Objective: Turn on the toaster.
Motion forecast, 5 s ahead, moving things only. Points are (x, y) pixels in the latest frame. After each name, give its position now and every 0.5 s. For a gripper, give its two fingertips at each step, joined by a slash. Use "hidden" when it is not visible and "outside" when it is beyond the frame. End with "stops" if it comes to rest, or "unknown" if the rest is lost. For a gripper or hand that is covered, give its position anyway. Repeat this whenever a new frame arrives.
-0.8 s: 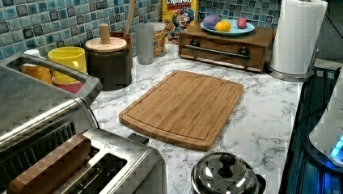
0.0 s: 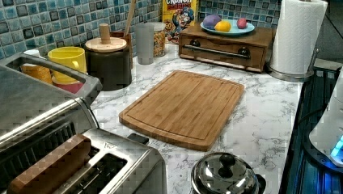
black robot gripper: outside outside (163, 33)/(160, 33) (165, 35)/(162, 35) (166, 38)/(163, 37) (174, 59)/(170, 58) (184, 87)/(180, 88) (156, 100)/(152, 100) (139, 114)/(134, 115) (135, 123)/(130, 123) (144, 133)/(140, 133)

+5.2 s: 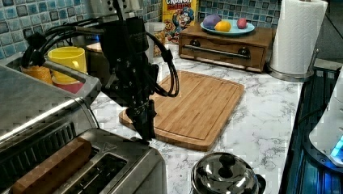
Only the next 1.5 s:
black robot gripper: (150, 139)/(146, 140) (156, 144)/(152, 144) (155, 144)/(150, 145) (142, 141)/(138, 142)

